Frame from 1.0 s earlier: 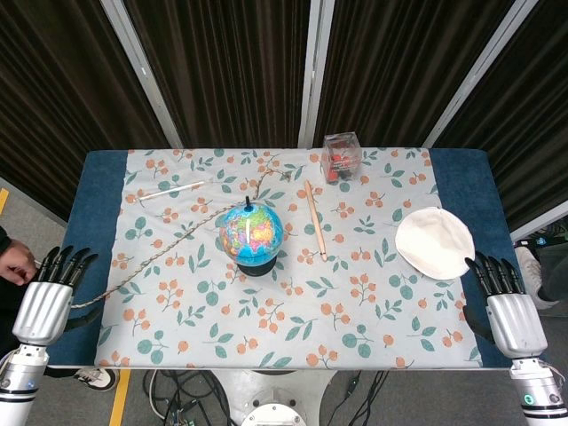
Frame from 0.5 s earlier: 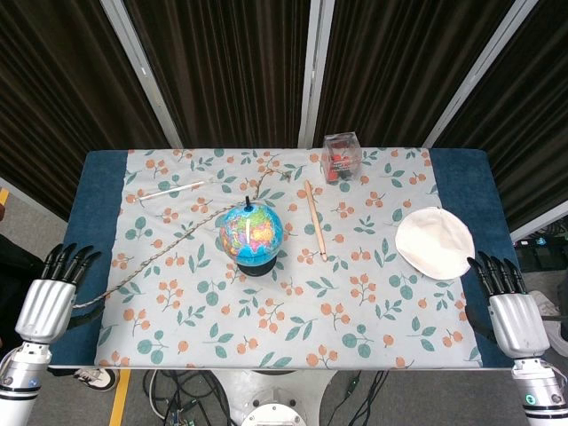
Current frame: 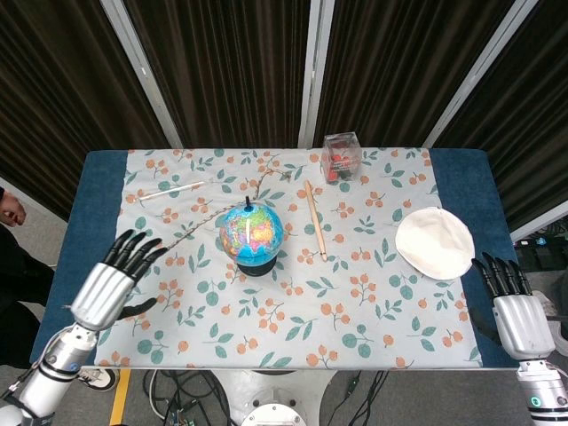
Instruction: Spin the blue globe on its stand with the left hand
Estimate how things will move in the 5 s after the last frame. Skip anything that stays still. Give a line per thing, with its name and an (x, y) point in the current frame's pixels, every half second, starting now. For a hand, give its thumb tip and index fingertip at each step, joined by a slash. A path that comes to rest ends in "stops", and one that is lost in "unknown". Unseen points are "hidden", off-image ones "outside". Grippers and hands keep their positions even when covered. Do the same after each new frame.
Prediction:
left robot hand: (156, 300)/(168, 248) (225, 300)/(249, 254) (234, 291)/(259, 244) (227, 285)/(248, 238) (214, 278)/(232, 229) (230, 287)/(254, 241) (240, 290)/(266, 246) (236, 287)/(261, 243) (224, 283)/(247, 238) (191, 277)/(209, 229) (160, 277)/(170, 227)
human hand: (12, 225)/(20, 224) (6, 272)/(16, 271) (3, 254)/(12, 254) (5, 245)/(14, 246) (14, 245)/(24, 245) (9, 253)/(18, 251) (4, 246)/(12, 245) (5, 237)/(14, 236) (9, 245)/(17, 244) (7, 253)/(16, 252) (8, 248)/(16, 247)

